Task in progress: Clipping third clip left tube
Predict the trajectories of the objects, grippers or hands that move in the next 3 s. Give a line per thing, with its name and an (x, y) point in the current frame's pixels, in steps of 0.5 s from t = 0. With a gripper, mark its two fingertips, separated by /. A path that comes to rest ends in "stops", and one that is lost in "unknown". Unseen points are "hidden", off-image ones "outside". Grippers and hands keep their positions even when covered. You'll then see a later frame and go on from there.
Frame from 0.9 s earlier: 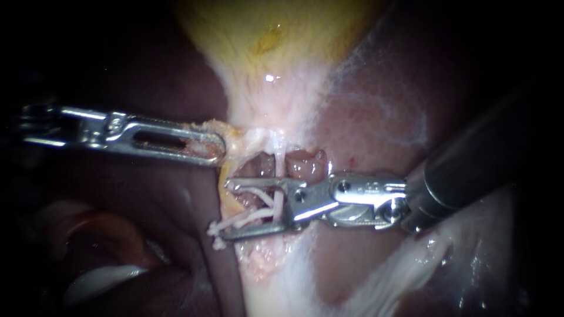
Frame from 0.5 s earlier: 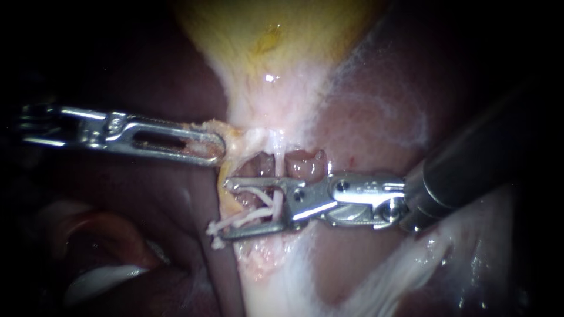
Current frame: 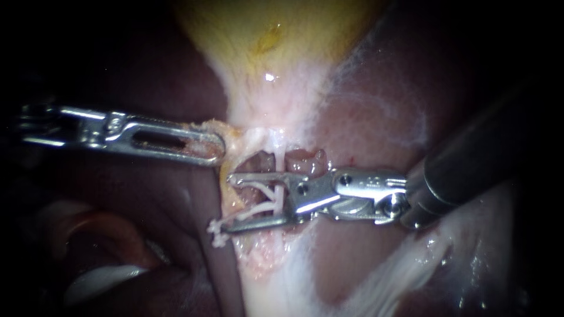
white surgical clip: (252, 203) (252, 200) (253, 198) (252, 196) (248, 192) (244, 189) (241, 186)
yellowish tissue tube: (229, 194) (234, 193) (240, 192) (244, 191) (246, 190) stops
right gripper: (229, 178)/(219, 227) (229, 179)/(222, 226) (228, 179)/(224, 225) (227, 179)/(225, 223) (223, 175)/(219, 217) (218, 171)/(214, 212) (214, 168)/(210, 208)

